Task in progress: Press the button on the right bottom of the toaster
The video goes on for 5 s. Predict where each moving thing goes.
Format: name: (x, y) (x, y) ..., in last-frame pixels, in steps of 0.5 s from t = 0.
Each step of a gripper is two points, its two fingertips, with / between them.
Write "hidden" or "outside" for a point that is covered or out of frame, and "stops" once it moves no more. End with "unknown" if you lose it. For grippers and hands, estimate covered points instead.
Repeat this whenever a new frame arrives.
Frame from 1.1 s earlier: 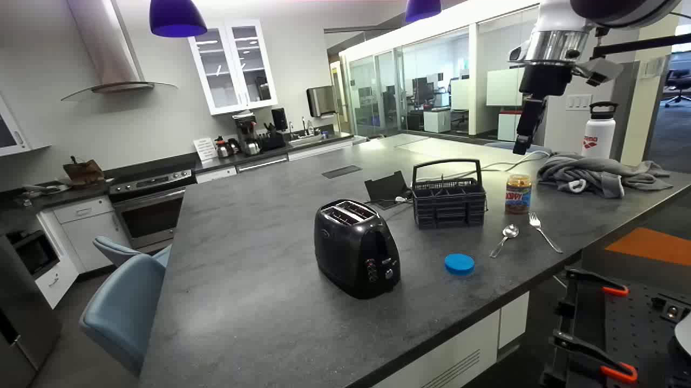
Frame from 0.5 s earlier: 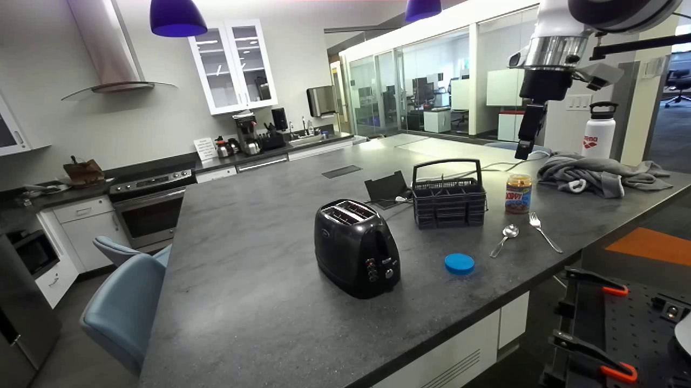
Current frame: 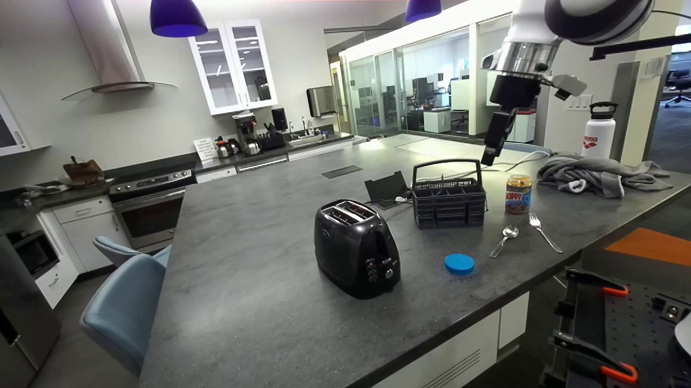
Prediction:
black toaster lever: (387, 262) (387, 262) (387, 262) (387, 262) (387, 262) (387, 262) (387, 262) (387, 262) (386, 259) (385, 250) (383, 242)
gripper: (492, 156)/(485, 164) (467, 195)/(456, 210) (457, 216)/(444, 232) (450, 222)/(441, 239) (433, 243)/(429, 250) (421, 253)/(421, 253) (412, 258)/(412, 258) (406, 267)/(406, 267) (402, 266)/(402, 267) stops

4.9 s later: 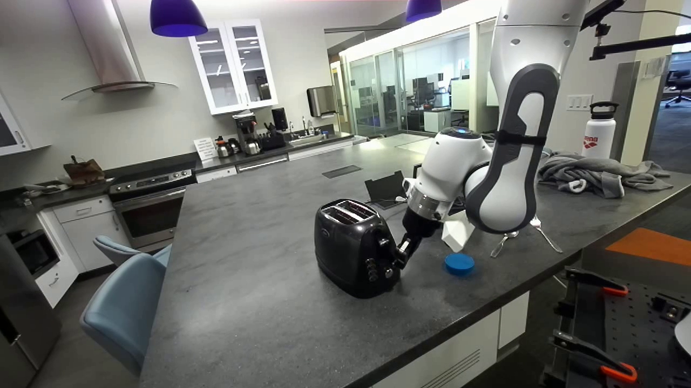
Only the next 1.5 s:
gripper: (400, 265)/(400, 265) (407, 253)/(407, 253) (414, 221)/(414, 221) (401, 198)/(401, 198)

